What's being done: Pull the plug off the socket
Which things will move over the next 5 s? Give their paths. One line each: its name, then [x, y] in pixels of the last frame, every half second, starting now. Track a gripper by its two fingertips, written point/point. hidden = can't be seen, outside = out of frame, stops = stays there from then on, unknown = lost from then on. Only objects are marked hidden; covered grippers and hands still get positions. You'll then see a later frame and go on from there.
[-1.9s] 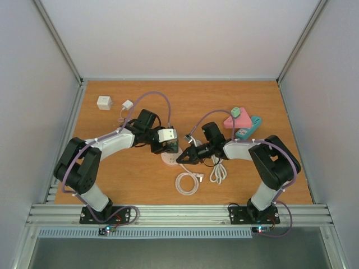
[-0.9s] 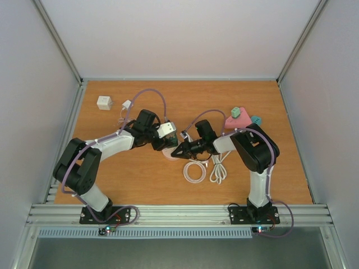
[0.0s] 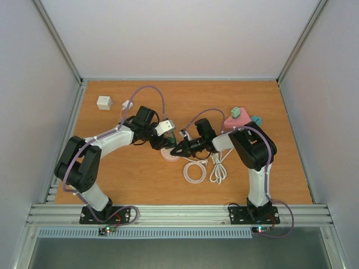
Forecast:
dark green cube adapter: [171, 141] [170, 141] [169, 141] [166, 140] [167, 141] [166, 141] [165, 142] [163, 141] [163, 141] [163, 139] [153, 130]
robot's left gripper: [166, 134]/[171, 144] [166, 135]/[171, 145] [165, 136]/[170, 146] [162, 134]/[167, 143] [162, 135]/[168, 144] [161, 134]/[167, 144] [162, 135]/[167, 146] [160, 135]/[164, 145] [159, 134]/[164, 144] [164, 132]/[169, 144] [150, 125]/[157, 134]

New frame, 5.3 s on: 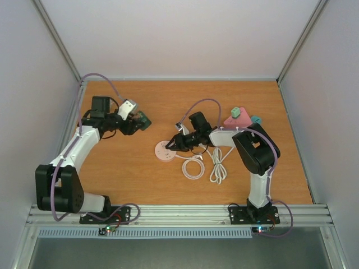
dark green cube adapter: [142, 120] [115, 111] [105, 114] [106, 117] [106, 117] [105, 118] [102, 118] stops
round pink socket with cord: [165, 151] [165, 151] [165, 151] [165, 151] [165, 151] [165, 151] [165, 151] [165, 151] [165, 150] [159, 134] [165, 112]
robot's left gripper: [136, 116]/[144, 124] [105, 107]/[114, 110] [98, 114]/[105, 114] [100, 117]/[106, 115] [101, 118]/[107, 116] [95, 119]/[104, 115] [90, 118]/[101, 114] [90, 110]/[106, 111] [97, 106]/[113, 110] [100, 110]/[115, 114] [101, 111]/[116, 114]
robot's right gripper: [166, 148]/[169, 146] [166, 143]/[171, 134] [170, 147]/[176, 134] [171, 147]/[177, 134] [171, 148]/[178, 135] [172, 148]/[178, 135] [172, 148]/[179, 135] [176, 164]/[180, 148] [178, 158]/[180, 150] [168, 142]/[170, 138] [171, 115]/[173, 112]

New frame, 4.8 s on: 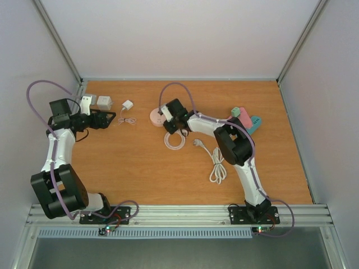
round pink socket with cord: [159, 117] [173, 105] [194, 94] stops
pink triangular socket: [238, 119] [238, 119] [238, 119] [238, 119] [238, 119] [238, 119] [238, 119] [237, 119] [234, 118] [225, 123] [211, 132]
teal power strip with white cord: [248, 128] [248, 128] hidden [248, 128] [248, 128] [248, 128] [248, 128] [248, 127] [245, 125] [235, 127] [222, 133]
small light green plug: [236, 112] [236, 112] hidden [236, 112] [236, 112] [236, 112] [236, 112] [234, 112] [230, 112] [221, 119] [209, 128]
robot's right gripper: [167, 124]/[168, 120] [183, 110]/[185, 107] [202, 99]/[203, 96] [201, 99]/[206, 90] [208, 100]/[218, 90] [233, 126]/[244, 121] [236, 131]/[250, 129] [236, 131]/[249, 131] [241, 128]/[249, 127] [236, 132]/[242, 130] [225, 140]/[229, 137]

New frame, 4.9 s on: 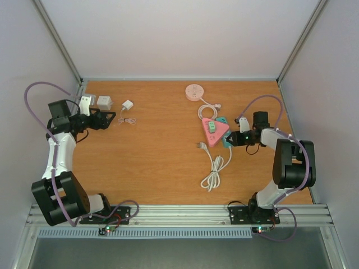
pink triangular socket: [214, 131] [190, 144] [163, 146] [154, 150] [153, 151] [153, 152] [153, 152] [154, 151] [157, 149] stops
teal power strip with white cord: [224, 132] [200, 141] [173, 141] [164, 143] [164, 143] [163, 144] [163, 144] [165, 143] [168, 142] stops
small light green plug: [211, 127] [187, 141] [158, 145] [148, 151] [148, 151] [146, 152] [146, 152] [148, 150] [150, 147] stops
robot's left gripper: [100, 109]/[115, 114] [103, 114]/[118, 122] [116, 128]/[128, 141] [131, 141]/[137, 160] [142, 144]/[145, 163] [141, 144]/[147, 162] [139, 144]/[147, 159] [140, 144]/[149, 157] [150, 141]/[158, 152] [150, 142]/[155, 148] [150, 143]/[154, 149]
robot's right gripper: [227, 139]/[231, 136] [201, 148]/[204, 143] [178, 148]/[181, 141] [168, 149]/[171, 138] [161, 145]/[168, 131] [158, 149]/[165, 140] [158, 147]/[163, 143] [165, 143]/[169, 140] stops

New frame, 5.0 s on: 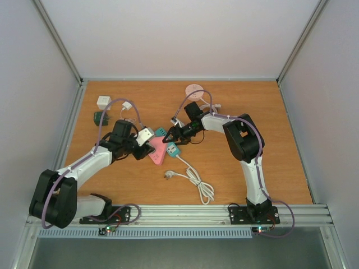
pink triangular socket: [157, 149] [157, 149] [157, 148] [156, 147] [156, 146] [156, 146] [158, 146] [162, 149] stops
teal power strip with white cord: [168, 142] [168, 142] [168, 142] [168, 141] [169, 140] [169, 140] [170, 139] [174, 141] stops
small light green plug: [148, 146] [148, 146] [145, 144] [135, 139] [125, 136] stops
robot's left gripper: [150, 143]/[154, 149] [150, 143]/[154, 149] [151, 141]/[155, 148] [141, 132]/[146, 138] [123, 131]/[128, 135] [123, 128]/[128, 134] [116, 130]/[125, 139] [116, 123]/[127, 138] [131, 124]/[142, 138] [132, 120]/[145, 132] [132, 117]/[146, 124]
robot's right gripper: [165, 142]/[170, 140] [165, 142]/[170, 140] [165, 142]/[170, 140] [165, 141]/[170, 139] [166, 140]/[171, 138] [166, 140]/[171, 138] [168, 140]/[173, 137] [172, 143]/[176, 139] [175, 143]/[180, 134] [187, 148]/[193, 135] [182, 155]/[188, 139]

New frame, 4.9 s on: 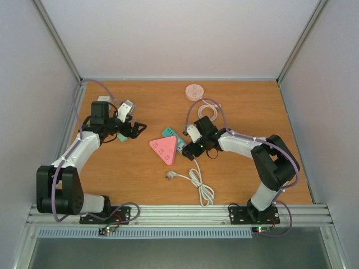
pink triangular socket: [165, 149] [165, 149] [168, 149] [171, 147] [173, 146] [173, 146] [173, 146] [174, 148] [174, 151] [174, 154] [174, 155]
robot's left gripper: [133, 117]/[147, 126] [133, 118]/[147, 125] [141, 128]/[152, 135] [148, 136]/[156, 141] [152, 139]/[158, 140] [157, 145]/[162, 144] [159, 145]/[164, 144] [161, 146]/[165, 147] [165, 151]/[167, 152] stops
robot's right gripper: [184, 155]/[191, 139] [181, 152]/[187, 138] [184, 148]/[186, 138] [187, 148]/[190, 138] [188, 148]/[190, 139] [187, 148]/[190, 139] [188, 148]/[191, 139] [187, 149]/[189, 139] [187, 151]/[188, 142] stops

